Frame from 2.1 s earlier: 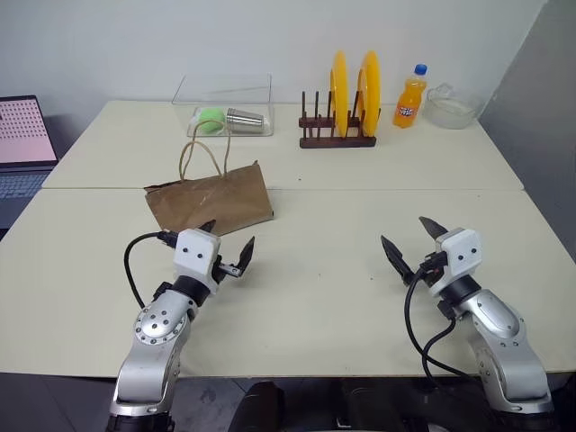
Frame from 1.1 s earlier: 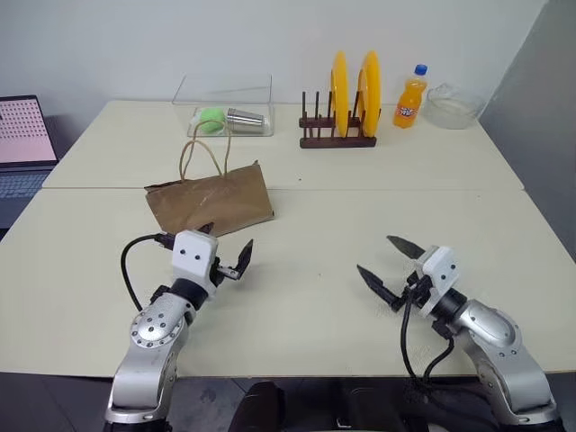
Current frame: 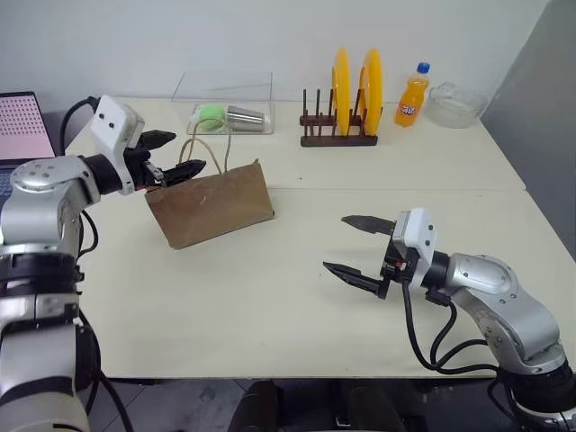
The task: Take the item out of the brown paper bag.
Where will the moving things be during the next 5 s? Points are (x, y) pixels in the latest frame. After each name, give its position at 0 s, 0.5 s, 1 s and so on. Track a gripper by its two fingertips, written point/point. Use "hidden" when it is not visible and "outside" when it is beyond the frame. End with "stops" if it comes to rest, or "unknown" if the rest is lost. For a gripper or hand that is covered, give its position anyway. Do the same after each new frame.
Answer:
brown paper bag: (210, 201) (208, 201) (216, 193) (265, 175) (287, 188) (284, 189) (281, 194) (280, 194) (277, 194) (277, 194) (277, 212)
left gripper: (176, 135)/(206, 163) (196, 124)/(217, 145) (232, 105)/(237, 110) (279, 79)/(282, 84) (310, 97)/(314, 102) (307, 103)/(312, 114) (287, 115)/(297, 145) (235, 148)/(249, 181) (196, 199)/(224, 229) (214, 215)/(246, 240) (217, 222)/(246, 252)
right gripper: (341, 219)/(322, 263) (344, 215)/(323, 257) (352, 210)/(330, 253) (370, 217)/(344, 256) (386, 225)/(357, 260) (387, 224)/(357, 257) (383, 223)/(355, 258) (371, 194)/(347, 227) (351, 135)/(338, 153) (324, 136)/(320, 147) (314, 167)/(311, 179)

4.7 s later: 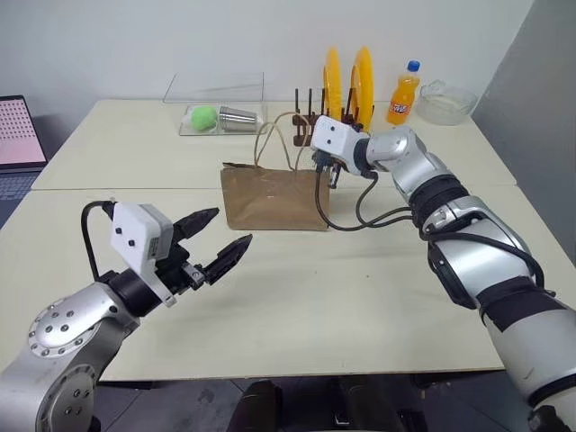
brown paper bag: (277, 194) (277, 224) (277, 254) (275, 256) (275, 256) (275, 256) (277, 250) (279, 226) stops
left gripper: (220, 209)/(253, 234) (216, 231)/(241, 263) (212, 253)/(229, 293) (260, 265)/(252, 314) (285, 280)/(268, 325) (290, 305)/(276, 331) (297, 271)/(295, 274) (307, 229)/(308, 234) (302, 229)/(303, 235) (303, 197)/(304, 202) (304, 165)/(305, 169)
right gripper: (317, 142)/(313, 158) (312, 183)/(309, 193) (307, 223)/(305, 229) (338, 261)/(332, 295) (350, 264)/(339, 301) (355, 264)/(342, 301) (356, 277)/(351, 320) (315, 316)/(309, 274) (290, 308)/(284, 281) (293, 309)/(289, 292) (296, 310)/(294, 304)

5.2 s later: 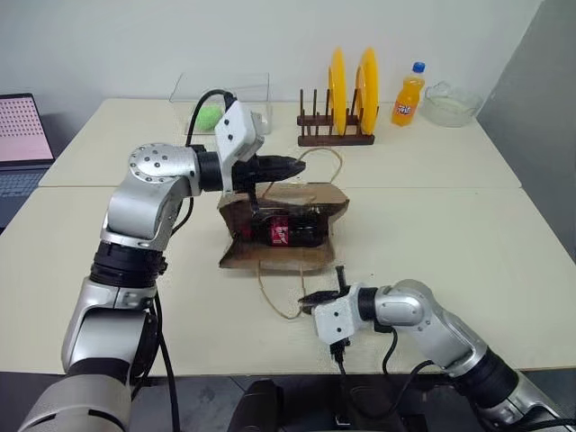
cola bottle with red label: (283, 230) (280, 231) (280, 231) (279, 231) (279, 231) (280, 231) (282, 231) (278, 228) (270, 225) (290, 190) (413, 79)
left gripper: (304, 162)/(305, 166) (305, 179)/(306, 184) (303, 173)/(303, 178) (301, 167)/(301, 172) (301, 162)/(302, 166) (302, 160)/(303, 164) (303, 157)/(304, 162) (299, 159)/(300, 163) (295, 161)/(295, 166) stops
right gripper: (301, 308)/(298, 301) (335, 252)/(330, 276) (295, 225)/(294, 248) (267, 224)/(265, 246) (258, 222)/(257, 244) (266, 221)/(264, 244) (273, 220)/(272, 244) (277, 216)/(276, 243) (279, 208)/(278, 244) (303, 170)/(294, 222) (424, 79)/(393, 118)

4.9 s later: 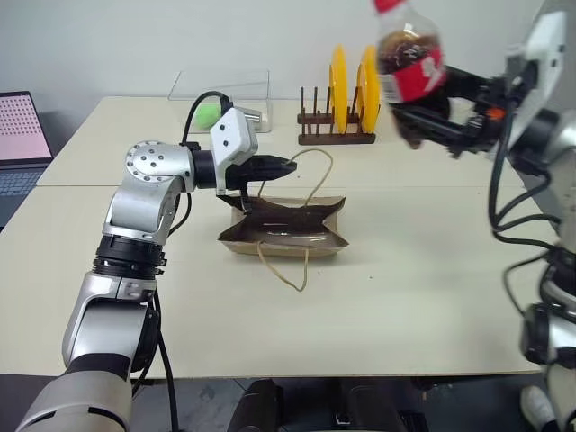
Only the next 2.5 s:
brown paper bag: (284, 227) (283, 226) (282, 224) (281, 221) (282, 212) (279, 211)
cola bottle with red label: (411, 68) (418, 123) (425, 177) (430, 220) stops
left gripper: (296, 163)/(296, 167) (299, 162)/(300, 166) (303, 160)/(303, 165) (305, 154)/(306, 158) (297, 133)/(305, 153) (240, 127)/(262, 161)
right gripper: (423, 70)/(391, 109) (426, 114)/(401, 155) (429, 157)/(411, 200) (417, 184)/(400, 230) (380, 185)/(350, 225) (377, 180)/(346, 220)

